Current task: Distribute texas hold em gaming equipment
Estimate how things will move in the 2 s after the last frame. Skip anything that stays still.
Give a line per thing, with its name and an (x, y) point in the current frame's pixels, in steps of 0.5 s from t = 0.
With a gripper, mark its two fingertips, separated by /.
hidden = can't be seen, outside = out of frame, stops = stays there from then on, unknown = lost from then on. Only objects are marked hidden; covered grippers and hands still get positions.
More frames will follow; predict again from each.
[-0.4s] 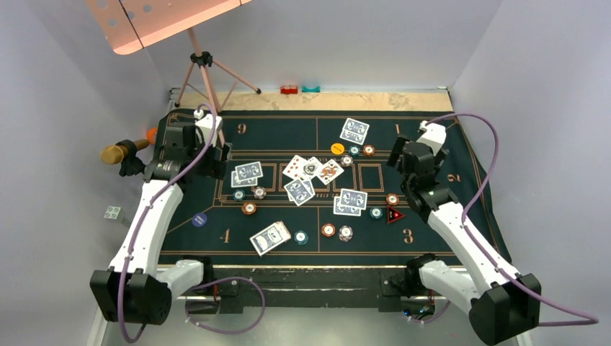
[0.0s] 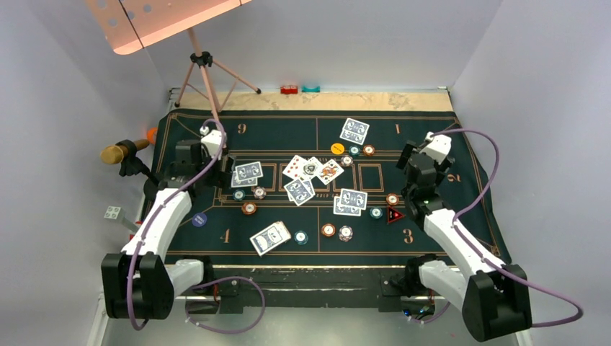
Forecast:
robot's left gripper: (204, 169)/(230, 176) (210, 159)/(235, 167) (208, 163)/(234, 168) (205, 161)/(231, 164) (205, 155)/(231, 158)

